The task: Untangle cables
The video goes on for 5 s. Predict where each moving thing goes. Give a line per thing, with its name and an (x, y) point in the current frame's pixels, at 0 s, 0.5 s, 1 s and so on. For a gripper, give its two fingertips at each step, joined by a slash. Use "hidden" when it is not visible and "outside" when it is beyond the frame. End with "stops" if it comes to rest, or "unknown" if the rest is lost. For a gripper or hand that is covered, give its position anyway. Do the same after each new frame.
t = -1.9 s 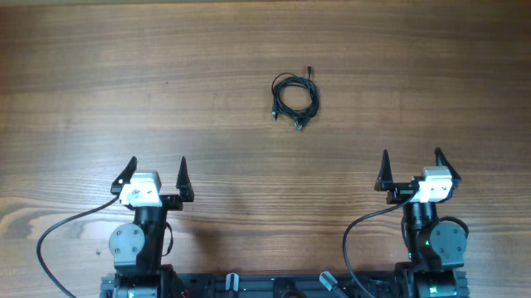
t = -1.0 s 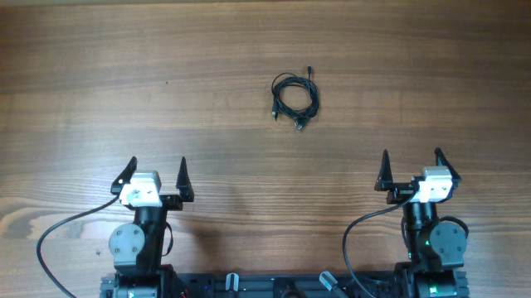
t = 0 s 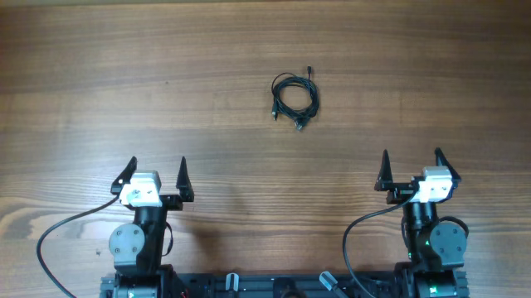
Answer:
robot's left gripper: (137, 157)/(182, 158) (132, 158)/(182, 164) (131, 130)/(180, 129) (138, 79)/(190, 84) (154, 84)/(208, 92) (181, 58)/(226, 61) (228, 51)/(266, 65) (261, 76)/(293, 90) (271, 62)/(302, 75) (269, 72)/(291, 77) (290, 89)/(290, 89)
robot's right gripper: (386, 152)/(434, 149) (386, 150)/(431, 150) (386, 163)/(430, 157) (414, 195)/(465, 192) (394, 98)/(448, 97) (388, 73)/(426, 70) (393, 67)/(446, 64) (395, 70)/(448, 68) (395, 69)/(448, 69) (391, 73)/(443, 71) (391, 73)/(443, 72)

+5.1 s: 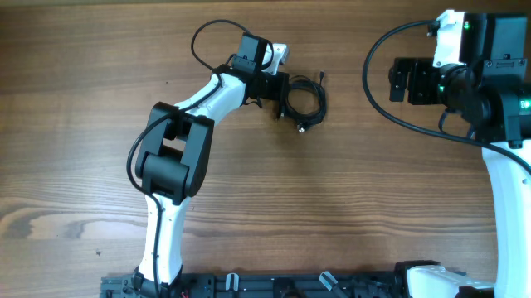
tangled black cables: (304, 102) (269, 60) (261, 62) (254, 63) (269, 60) (285, 56) (290, 56) (290, 58) (276, 47) (181, 47) (240, 63)
robot's left gripper: (291, 88)/(291, 88) (264, 37)/(264, 37) (274, 51)/(275, 51) (229, 17)/(229, 17) (288, 7)/(288, 7) outside (283, 0)/(283, 0) (283, 1)/(283, 1) outside outside (249, 6)/(249, 6)
robot's right gripper: (391, 73)/(443, 72) (387, 74)/(436, 77) (360, 71)/(402, 74) (355, 72)/(396, 71) (335, 72)/(362, 59) (329, 63)/(345, 54) (321, 31)/(342, 44) (311, 49)/(311, 49) (406, 74)/(406, 74) (461, 81)/(466, 88) (365, 92)/(374, 81)

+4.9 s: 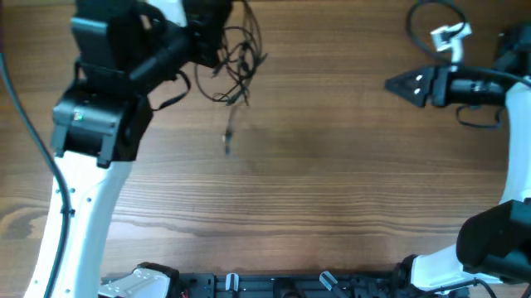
tangled black cables: (236, 62) (255, 68) (274, 74) (287, 79) (318, 78) (340, 78) (348, 86) (358, 96) (345, 91) (340, 103) (336, 105)
robot's left gripper: (229, 2)/(229, 2) (277, 16)/(277, 16) (287, 17)/(287, 17) (286, 14)/(286, 14) (237, 4)/(237, 4) (197, 6)/(197, 6) (119, 27)/(120, 26) (204, 47)/(231, 45) (312, 100)/(323, 113) (313, 89)/(324, 107) (309, 100)/(317, 119)
robot's right gripper: (386, 84)/(398, 82) (325, 75)/(331, 61) (305, 72)/(311, 63) (300, 67)/(300, 67) (368, 73)/(368, 73) (387, 75)/(387, 75) (407, 80)/(408, 80) (384, 80)/(385, 80) (372, 67)/(372, 67) (369, 78)/(369, 77) (368, 80)/(369, 80)

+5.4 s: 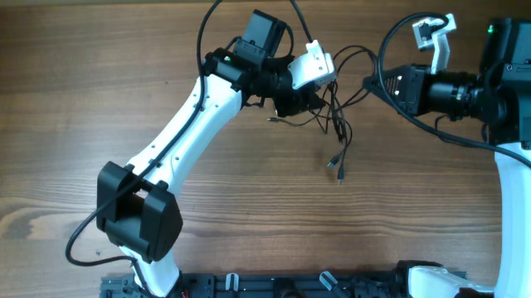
tangled black cables: (334, 107) (334, 109) (334, 108) (327, 100) (319, 91) (281, 101) (260, 114) (285, 120) (291, 111) (272, 122) (256, 146)
robot's left gripper: (321, 91)/(325, 106) (323, 94)/(329, 115) (326, 101)/(330, 116) (312, 106)/(312, 106) (249, 74)/(249, 74) (208, 58)/(208, 58) (240, 67)/(240, 67) (298, 35)/(298, 35) (295, 14)/(295, 15) outside (237, 15)/(248, 20)
robot's right gripper: (365, 82)/(366, 82) (365, 82)/(365, 82) (364, 83)/(364, 83) (371, 80)/(371, 80) (438, 90)/(438, 90) (391, 80)/(422, 91) (356, 72)/(390, 75) (352, 83)/(369, 91) (321, 99)/(338, 103) (305, 98)/(322, 95) (298, 130)/(316, 130)

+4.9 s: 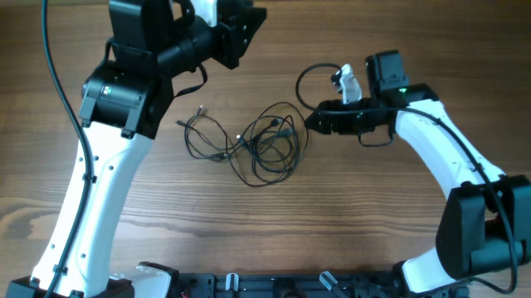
tangled black cables: (256, 146) (256, 146) (256, 146) (278, 141) (304, 136) (304, 136) (279, 124) (253, 112) (258, 115) (291, 127) (296, 126)
robot's left gripper: (253, 7)/(264, 12) (225, 43)/(235, 45) (223, 60)/(233, 62) (259, 102)/(267, 107) (300, 131)/(305, 139) (296, 116)/(305, 125) (304, 125)/(304, 125) (218, 67)/(218, 67) (223, 70)/(223, 70) (306, 50)/(306, 50) (319, 75)/(319, 75)
robot's right gripper: (306, 125)/(324, 126) (283, 135)/(304, 133) (292, 136)/(292, 136) (365, 59)/(366, 59) (377, 68)/(378, 68) (379, 81)/(379, 81) (378, 83)/(379, 83) (415, 91)/(416, 91) (434, 87)/(474, 111) (389, 86)/(421, 97) (339, 90)/(366, 89)

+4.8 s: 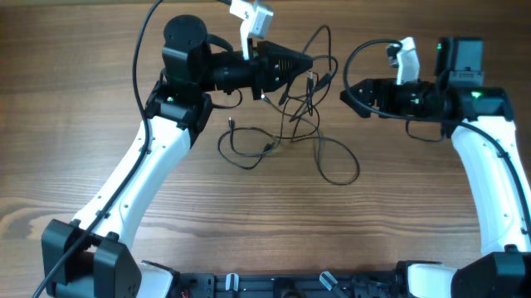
tangled black cables: (294, 122) (299, 132) (300, 134) (320, 147) (324, 150) (340, 152) (347, 159) stops
robot's left gripper: (312, 64)/(312, 65) (319, 79)/(319, 80) (319, 78)/(320, 79) (267, 67)/(273, 72) (250, 92)/(260, 96) (259, 97)/(270, 101) (297, 127)/(309, 134) (305, 141)/(318, 150) (313, 133)/(329, 146) (314, 141)/(330, 155) (314, 143)/(325, 154)
robot's right gripper: (342, 95)/(371, 93) (334, 80)/(360, 75) (340, 79)/(340, 79) (391, 85)/(391, 86) (400, 101)/(400, 101) (487, 80)/(488, 80) (478, 81)/(478, 81) (478, 82)/(479, 82) (476, 87)/(476, 88) stops

